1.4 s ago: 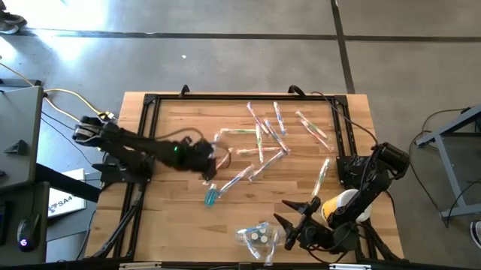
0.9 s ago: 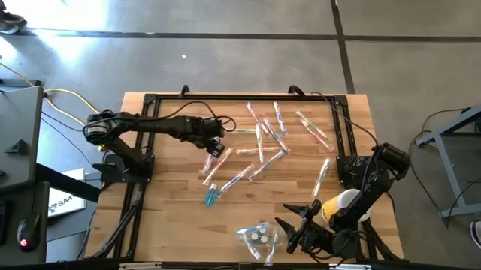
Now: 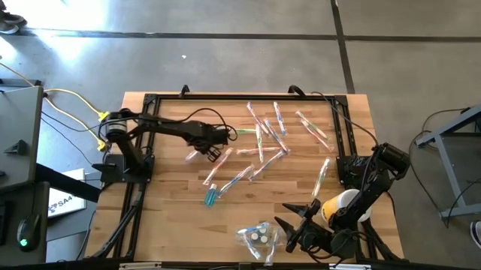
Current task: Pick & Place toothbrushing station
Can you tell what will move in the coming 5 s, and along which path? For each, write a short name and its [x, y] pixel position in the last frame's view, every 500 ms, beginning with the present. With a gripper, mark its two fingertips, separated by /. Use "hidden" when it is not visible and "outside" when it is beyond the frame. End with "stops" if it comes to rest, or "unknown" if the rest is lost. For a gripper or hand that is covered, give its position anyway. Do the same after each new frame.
wrapped blue toothbrush: [205, 147] [221, 180] [236, 213] [248, 233] [253, 234] [254, 233] [263, 236] [286, 240] [281, 241] [278, 243] [277, 244]
robot's left gripper: [201, 146]/[201, 146] [207, 147]/[207, 147] [217, 224]/[217, 224] [247, 237]/[247, 237] [250, 235]/[250, 235] [249, 235]/[249, 235] [250, 229]/[249, 240] [244, 225]/[244, 238] [237, 212]/[238, 224] stops
robot's right gripper: [276, 217]/[283, 204] [274, 219]/[281, 207] [265, 244]/[266, 227] [255, 244]/[252, 226] [253, 241]/[251, 229] [251, 240]/[250, 239] [267, 246]/[267, 246] [286, 237]/[286, 237] [272, 228]/[272, 227] [277, 221]/[277, 220] [276, 229]/[276, 220]

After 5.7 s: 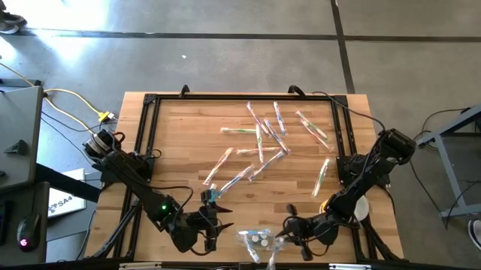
wrapped blue toothbrush: [276, 251] [275, 252] [280, 252] [285, 253] stops
wrapped green toothbrush: [312, 125] [312, 125] [312, 125] [312, 125] [312, 125] [312, 125] [312, 125] [312, 125] [311, 125] [306, 122] [298, 132]
robot's left gripper: [232, 212]/[234, 223] [234, 205]/[236, 216] [241, 187]/[243, 197] [222, 138]/[226, 147] [222, 123]/[224, 131] [213, 129]/[215, 137] [213, 140]/[215, 149] [225, 141]/[226, 150] [225, 146]/[226, 155] [225, 157]/[225, 165] [230, 164]/[230, 173]
robot's right gripper: [276, 240]/[276, 238] [279, 244]/[277, 238] [288, 239]/[283, 226] [283, 176]/[284, 165] [292, 124]/[300, 120] [291, 115]/[299, 112] [296, 116]/[304, 113] [298, 116]/[306, 112] [302, 115]/[303, 114] [294, 111]/[294, 111] [284, 119]/[284, 119]

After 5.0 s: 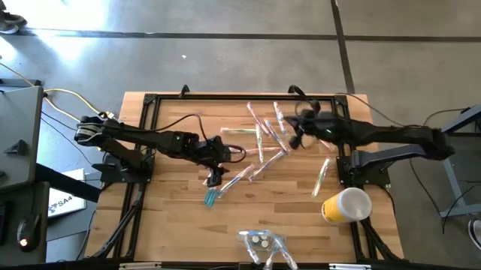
wrapped green toothbrush: [298, 132] [295, 182] [290, 222] [287, 247] [286, 250] [285, 253] [286, 256] [284, 253] [285, 252] [281, 251] [277, 251]
robot's left gripper: [230, 164]/[230, 173] [232, 181]/[230, 190] [228, 196]/[225, 206] [222, 206]/[219, 217] stops
robot's right gripper: [284, 119]/[284, 119] [283, 182]/[283, 182] [281, 241]/[281, 241] [280, 248]/[280, 248] [278, 245]/[278, 245] [284, 254]/[284, 254] [287, 260]/[287, 260] [285, 256]/[285, 256] [286, 250]/[286, 250] [285, 249]/[285, 249] [282, 247]/[282, 246]

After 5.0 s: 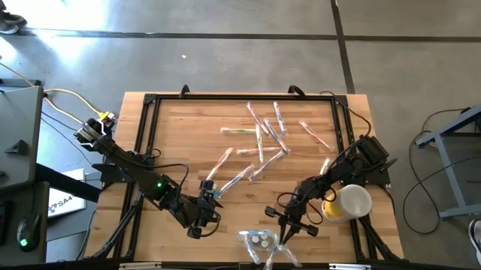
wrapped pink toothbrush: [218, 167] [218, 167] [218, 167] [218, 167] [218, 167] [218, 167] [218, 167] [216, 167] [220, 171] [225, 189] [232, 202]
robot's left gripper: [223, 208]/[220, 218] [224, 204]/[222, 215] [218, 184]/[219, 194] [218, 153]/[222, 161] [219, 155]/[222, 162] [220, 158]/[224, 165] [218, 161]/[222, 167] [220, 163]/[220, 164] [223, 160]/[223, 160] [230, 196]/[230, 196] [236, 207]/[236, 207]
robot's right gripper: [282, 247]/[282, 246] [287, 249]/[280, 246] [291, 228]/[283, 226] [282, 226]/[275, 223] [276, 227]/[270, 223] [276, 227]/[270, 223] [276, 227]/[270, 223] [276, 227]/[270, 223] [262, 216]/[257, 211] [256, 212]/[254, 205] [253, 213]/[251, 201]

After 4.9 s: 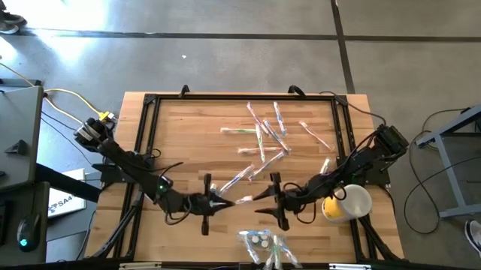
wrapped pink toothbrush: [232, 202] [234, 203] [236, 200] [239, 196] [240, 197] [240, 198] [245, 207] [250, 223] [249, 233] stops
robot's left gripper: [235, 206]/[235, 206] [237, 206]/[237, 206] [243, 197]/[243, 197] [243, 199]/[243, 199] [243, 199]/[243, 199] [243, 199]/[243, 199] [242, 202]/[241, 213] [226, 201]/[227, 213] [221, 199]/[222, 211] stops
robot's right gripper: [254, 211]/[253, 201] [246, 209]/[244, 194] [244, 207]/[242, 192] [243, 205]/[242, 191] [243, 200]/[242, 197] [243, 201]/[243, 201] [246, 209]/[246, 209] [250, 225]/[249, 225] [250, 233]/[249, 232] [248, 231]/[248, 231] [247, 230]/[244, 226]

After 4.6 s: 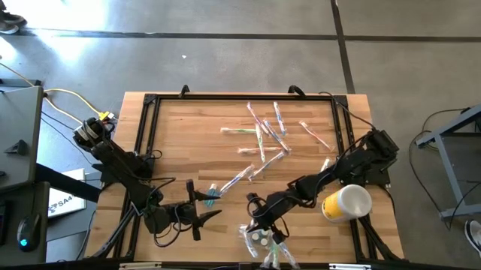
small teal mouthwash bottle: [210, 196] [210, 196] [210, 196] [210, 196] hidden hidden hidden hidden [229, 193] stops
robot's left gripper: [220, 199]/[222, 211] [220, 199]/[222, 211] [219, 196]/[221, 208] [211, 180]/[215, 188] [207, 188]/[212, 194] [206, 190]/[211, 196] [204, 190]/[208, 196] [213, 189]/[217, 196] [231, 188]/[233, 196] [234, 187]/[237, 194] [233, 187]/[236, 192]
robot's right gripper: [248, 231]/[248, 231] [247, 231]/[244, 225] [251, 235]/[246, 224] [261, 235]/[257, 223] [262, 232]/[259, 220] [263, 232]/[259, 220] [263, 232]/[259, 221] [263, 232]/[259, 221] [255, 221]/[254, 209] [247, 213]/[247, 200] [245, 204]/[248, 186]

